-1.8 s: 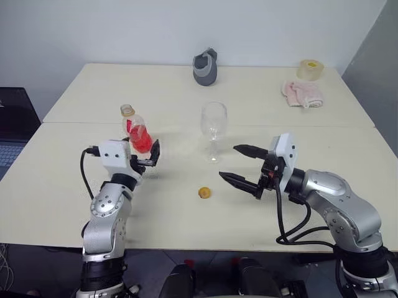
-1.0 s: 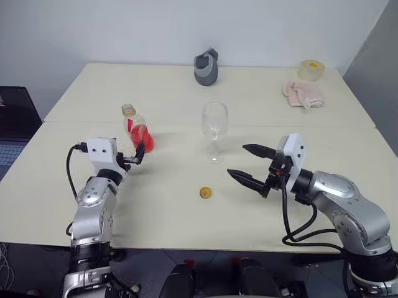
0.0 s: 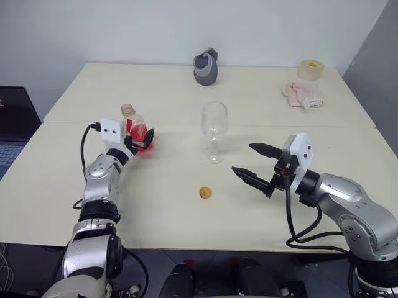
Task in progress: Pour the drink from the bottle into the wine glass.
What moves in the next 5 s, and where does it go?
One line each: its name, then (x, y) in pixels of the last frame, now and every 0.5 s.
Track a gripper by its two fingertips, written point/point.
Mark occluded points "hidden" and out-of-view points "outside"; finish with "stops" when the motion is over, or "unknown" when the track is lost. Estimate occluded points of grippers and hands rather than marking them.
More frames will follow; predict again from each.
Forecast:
plastic bottle of red drink: (137, 130) (137, 130) (137, 130) (136, 130) (141, 127) (165, 115) (171, 89) (180, 83) (177, 86) (177, 82) (178, 76)
left gripper: (127, 123)/(154, 128) (127, 122)/(153, 127) (128, 122)/(150, 125) (128, 121)/(148, 124) (134, 118)/(151, 121) (160, 104)/(177, 112) (168, 79)/(181, 92) (178, 72)/(184, 89) (178, 75)/(181, 92) (180, 71)/(180, 88) (185, 65)/(182, 83)
right gripper: (232, 167)/(249, 145) (231, 167)/(249, 145) (231, 166)/(249, 144) (231, 166)/(249, 143) (231, 162)/(249, 140) (231, 151)/(249, 129) (223, 130)/(244, 109) (219, 127)/(241, 108) (220, 124)/(242, 105) stops

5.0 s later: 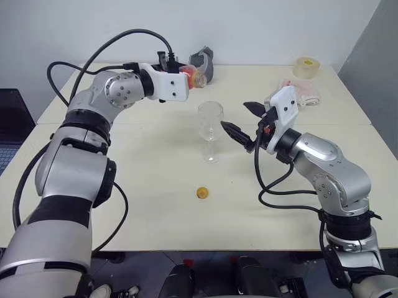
plastic bottle of red drink: (178, 76) (177, 73) (177, 71) (177, 70) (177, 67) (176, 64) (175, 61) (175, 61) (175, 61) (178, 57) (160, 59)
left gripper: (185, 65)/(182, 83) (188, 61)/(182, 79) (190, 60)/(183, 77) (190, 60)/(183, 77) (191, 58)/(183, 74) (190, 54)/(182, 70) (190, 51)/(181, 67) (189, 52)/(181, 68) (189, 52)/(181, 68) (178, 40)/(180, 60) (157, 48)/(173, 59)
right gripper: (221, 122)/(243, 103) (216, 119)/(239, 101) (213, 117)/(235, 99) (213, 115)/(236, 97) (213, 115)/(236, 96) (215, 114)/(238, 96) (216, 114)/(239, 96) (216, 114)/(239, 96) (216, 114)/(239, 96) (217, 114)/(240, 96) (220, 128)/(241, 107)

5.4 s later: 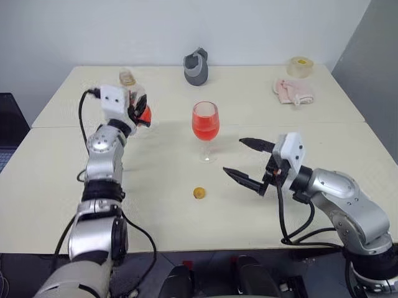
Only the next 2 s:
plastic bottle of red drink: (136, 99) (134, 127) (139, 131) stops
left gripper: (129, 92)/(146, 94) (125, 119)/(142, 120) (124, 125)/(150, 126) (125, 137)/(152, 139) (137, 155)/(167, 156)
right gripper: (223, 168)/(239, 140) (225, 174)/(239, 145) (225, 173)/(240, 144) (236, 177)/(253, 152) (266, 168)/(292, 156)

